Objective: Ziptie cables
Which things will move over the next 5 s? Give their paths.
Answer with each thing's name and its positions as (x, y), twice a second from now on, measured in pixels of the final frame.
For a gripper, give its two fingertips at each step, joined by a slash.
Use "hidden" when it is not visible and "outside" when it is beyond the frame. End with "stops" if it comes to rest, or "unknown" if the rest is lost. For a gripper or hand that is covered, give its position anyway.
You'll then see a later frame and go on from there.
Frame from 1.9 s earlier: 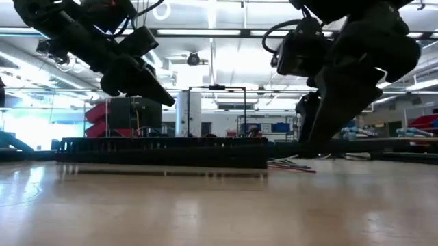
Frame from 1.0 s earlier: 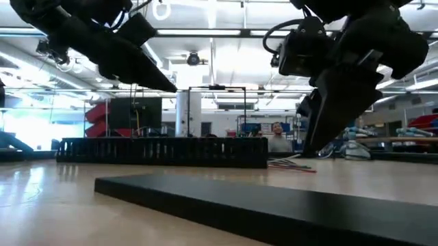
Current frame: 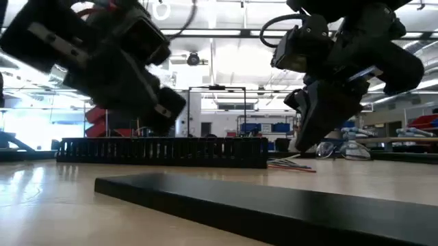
long black duct cover: (294, 210) (301, 206) (303, 197) (301, 186) (299, 182) (294, 178) (283, 171) (276, 168) stops
left gripper: (155, 131)/(164, 130) (150, 159)/(157, 153) (154, 172)/(158, 166) (161, 167)/(164, 163) (159, 165)/(162, 163) (156, 165)/(160, 162) (151, 165)/(155, 162) (160, 120)/(164, 117) (170, 79)/(173, 75) (173, 70)/(176, 67) (177, 80)/(179, 76)
right gripper: (301, 152)/(296, 147) (310, 153)/(305, 148) (316, 140)/(311, 136) (344, 145)/(337, 139) (387, 182)/(376, 176) (379, 181)/(369, 176) (341, 153)/(335, 148) (310, 89)/(304, 85) (292, 88)/(286, 85) (273, 109)/(269, 105) (277, 133)/(272, 128)

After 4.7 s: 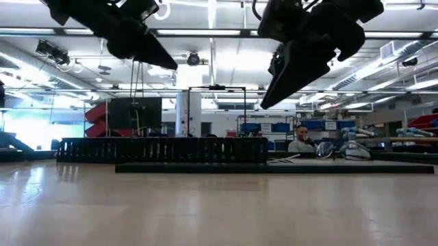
left gripper: (174, 70)/(177, 66) (178, 86)/(181, 83) (180, 101)/(183, 98) stops
right gripper: (264, 109)/(261, 105) (286, 149)/(279, 143) (288, 167)/(278, 164) (297, 172)/(283, 165) (300, 160)/(290, 157) (296, 140)/(288, 139) (285, 144)/(279, 141) (287, 165)/(279, 161) (291, 169)/(282, 165) (288, 161)/(280, 157) (301, 171)/(291, 164)

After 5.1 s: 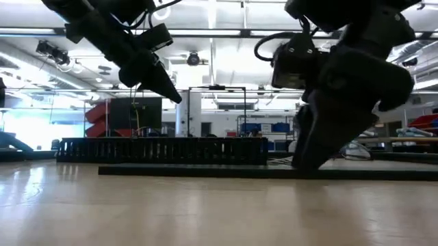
right gripper: (305, 174)/(294, 166) (305, 175)/(293, 166) (305, 176)/(293, 166) (303, 171)/(293, 163) (297, 152)/(291, 147) (279, 146)/(274, 142) (277, 170)/(268, 159) (274, 178)/(266, 164) stops

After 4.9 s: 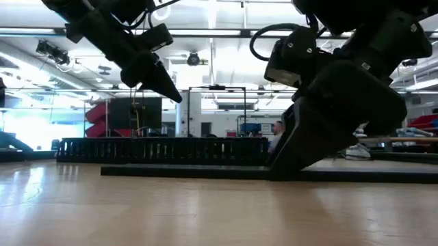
long black duct cover: (279, 174) (279, 174) (286, 168) (293, 132) (295, 128) (297, 131) stops
left gripper: (179, 103)/(182, 99) (179, 103)/(182, 99) (179, 102)/(182, 99) (176, 97)/(179, 94) (179, 82)/(181, 79) (183, 89)/(187, 87) (185, 93)/(190, 90) (185, 107)/(192, 103) (186, 118)/(193, 115) (188, 125)/(195, 122) (190, 126)/(194, 122)
right gripper: (275, 180)/(267, 166) (276, 180)/(267, 166) (280, 172)/(273, 161) (276, 135)/(270, 129) (273, 131)/(269, 127) (274, 135)/(269, 131) stops

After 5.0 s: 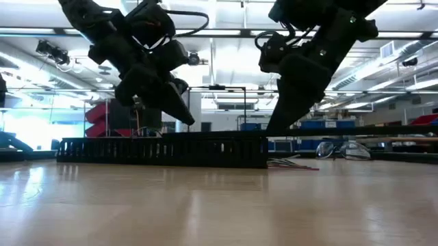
long black duct cover: (300, 132) (300, 133) (301, 134) (302, 135) (303, 137) (303, 138) (304, 139) (305, 139) (306, 139) (312, 138) (317, 138)
black slotted cable duct: (162, 152) (162, 152) (162, 152) (163, 152) (165, 152) (165, 152) (166, 152) (167, 152) (170, 152) (178, 153) (186, 153)
bundle of coloured cables: (205, 161) (205, 161) (205, 161) (206, 161) (208, 161) (208, 161) (209, 161) (210, 161) (213, 161) (223, 162) (233, 162)
left gripper: (190, 126)/(194, 122) (190, 128)/(194, 124) (191, 133)/(195, 130) (194, 136)/(198, 132) (197, 138)/(201, 134) (198, 139)/(202, 135) (198, 139)/(203, 135) (200, 139)/(204, 135) (197, 138)/(201, 135) (177, 136)/(182, 132) (157, 133)/(163, 130)
right gripper: (270, 135)/(266, 131) (272, 136)/(268, 132) (273, 137)/(269, 133) (274, 137)/(270, 133) (276, 139)/(272, 134) (273, 137)/(269, 133) (261, 131)/(257, 128) (248, 129)/(244, 126) (243, 136)/(239, 133) (251, 135)/(246, 133) (259, 135)/(254, 132)

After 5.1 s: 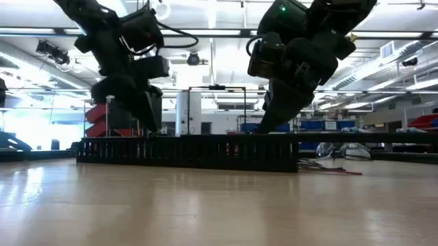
long black duct cover: (318, 138) (318, 138) (318, 138) (316, 138) (310, 138) (296, 140) (297, 140) (300, 140) stops
black slotted cable duct: (188, 153) (188, 153) (188, 153) (186, 153) (183, 152) (176, 150) (179, 150) (182, 151) stops
bundle of coloured cables: (235, 163) (235, 163) (235, 163) (234, 163) (229, 162) (216, 158) (219, 159) (222, 159) stops
left gripper: (153, 133)/(159, 129) (152, 139)/(158, 136) (144, 150)/(155, 146) (145, 154)/(154, 150) (146, 153)/(152, 150) (148, 150)/(153, 148) (151, 151)/(155, 148) (155, 152)/(160, 149) (159, 152)/(164, 150) (163, 153)/(168, 150) (166, 154)/(172, 151)
right gripper: (260, 135)/(255, 132) (260, 135)/(255, 132) (260, 135)/(255, 132) (252, 133)/(247, 130) (238, 129)/(234, 124) (233, 117)/(229, 113) (239, 124)/(235, 121) (232, 130)/(227, 127) (224, 137)/(220, 133) stops

